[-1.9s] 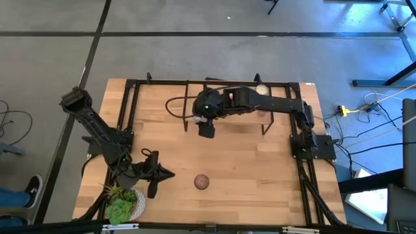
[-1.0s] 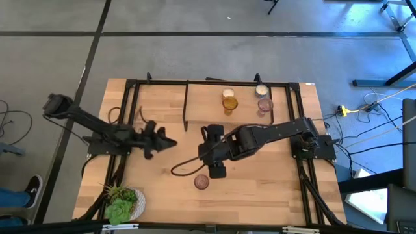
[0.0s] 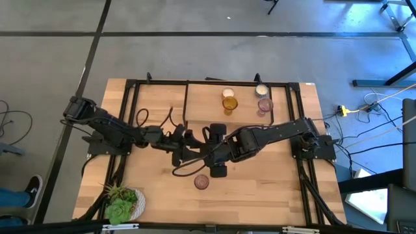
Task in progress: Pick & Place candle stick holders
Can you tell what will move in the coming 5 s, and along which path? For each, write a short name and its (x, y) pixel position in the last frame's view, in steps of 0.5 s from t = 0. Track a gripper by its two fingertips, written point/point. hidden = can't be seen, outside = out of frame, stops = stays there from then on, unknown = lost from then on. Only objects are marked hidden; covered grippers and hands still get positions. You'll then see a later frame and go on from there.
white candle in blue holder: hidden hidden hidden hidden hidden (206, 159) (203, 140) (200, 121) (199, 106) (201, 107) (202, 108)
robot's left gripper: (207, 147)/(203, 156) (208, 145)/(204, 154) (214, 145)/(210, 154) (218, 146)/(215, 155) (217, 149)/(215, 154) (215, 156)/(214, 160) (212, 149)/(211, 153) (205, 119)/(205, 121) (204, 108)/(205, 112) (209, 112)/(210, 116) (206, 106)/(207, 109)
robot's right gripper: (207, 158)/(207, 142) (205, 157)/(206, 141) (205, 156)/(206, 140) (206, 156)/(206, 140) (206, 157)/(206, 141) (217, 167)/(216, 150) (227, 170)/(229, 153) (238, 189)/(241, 172) (244, 194)/(247, 178) stops

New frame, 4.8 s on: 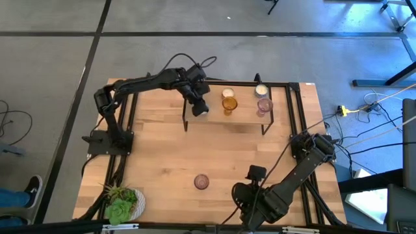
robot's left gripper: (206, 107)/(207, 111) (205, 105)/(207, 110) (203, 100)/(206, 109) (202, 90)/(205, 100) (208, 92)/(209, 95) (207, 96)/(207, 96) (206, 100)/(206, 100) (205, 96)/(205, 96) (198, 96)/(198, 96) (192, 154)/(192, 154) (194, 178)/(194, 178)
robot's right gripper: (242, 194)/(246, 178) (242, 195)/(245, 178) (242, 195)/(245, 178) (242, 196)/(245, 179) (243, 196)/(246, 180) (242, 198)/(244, 183) (241, 198)/(243, 184) (241, 198)/(243, 184) (235, 195)/(237, 186) (227, 174)/(227, 174) (212, 159)/(212, 159)

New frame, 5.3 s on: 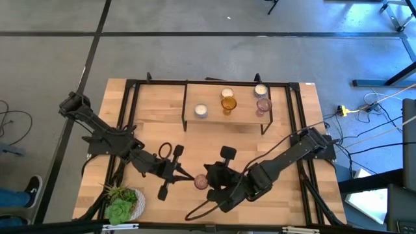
robot's left gripper: (195, 179)/(195, 179) (197, 176)/(197, 176) (197, 176)/(197, 176) (197, 175)/(197, 175) (199, 174)/(199, 174) (198, 177)/(198, 177) (197, 178)/(197, 178) (197, 178)/(197, 179) (202, 181)/(202, 181) (208, 179)/(208, 179) (195, 178)/(195, 178)
robot's right gripper: (204, 164)/(205, 164) (211, 164)/(211, 164) (230, 148)/(230, 147) (242, 131)/(242, 131) (242, 124)/(242, 124) (227, 134)/(227, 134) (209, 156)/(209, 155) (216, 157)/(216, 157) (235, 149)/(235, 149) (240, 156)/(240, 156) (243, 157)/(243, 156)

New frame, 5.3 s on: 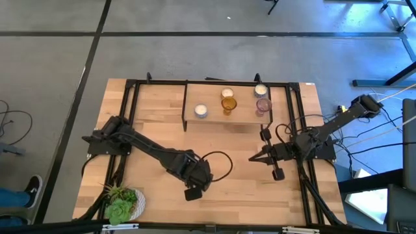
pink glass candlestick holder: hidden hidden hidden hidden hidden (202, 178) hidden hidden hidden (192, 84) (192, 85)
robot's left gripper: (195, 176)/(195, 178) (200, 169)/(201, 176) (200, 170)/(201, 178) (200, 172)/(201, 179) (200, 174)/(200, 180) (199, 177)/(200, 178) (203, 159)/(203, 160) (199, 111)/(200, 112) (200, 86)/(200, 87) (194, 83)/(194, 83) (191, 85)/(192, 85)

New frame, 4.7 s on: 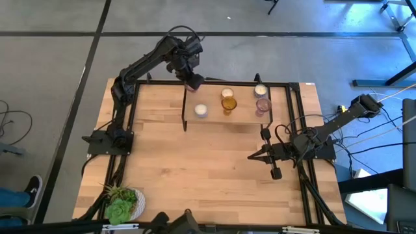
robot's left gripper: (190, 85)/(191, 86) (191, 85)/(192, 86) (192, 87)/(192, 88) (192, 89)/(193, 89) (194, 92)/(195, 92) (193, 91)/(195, 92) (194, 89)/(197, 90) (193, 88)/(197, 90) (188, 81)/(192, 83) (187, 90)/(188, 91) (178, 95)/(178, 95)
robot's right gripper: (248, 159)/(248, 158) (248, 159)/(248, 158) (248, 159)/(248, 158) (248, 159)/(248, 158) (248, 159)/(248, 158) (248, 159)/(248, 158) (248, 159)/(248, 158) (248, 159)/(248, 159) (248, 159)/(248, 159) (248, 159)/(248, 159) (254, 149)/(254, 149)

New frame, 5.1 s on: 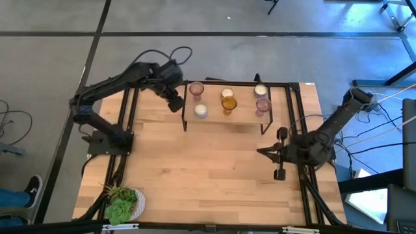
robot's left gripper: (176, 96)/(176, 96) (178, 98)/(178, 98) (185, 93)/(185, 93) (188, 94)/(188, 94) (191, 93)/(191, 93) (193, 93)/(193, 93) (195, 93)/(195, 93) (195, 94)/(195, 94) (190, 96)/(190, 96) (191, 108)/(191, 108) (200, 152)/(200, 152)

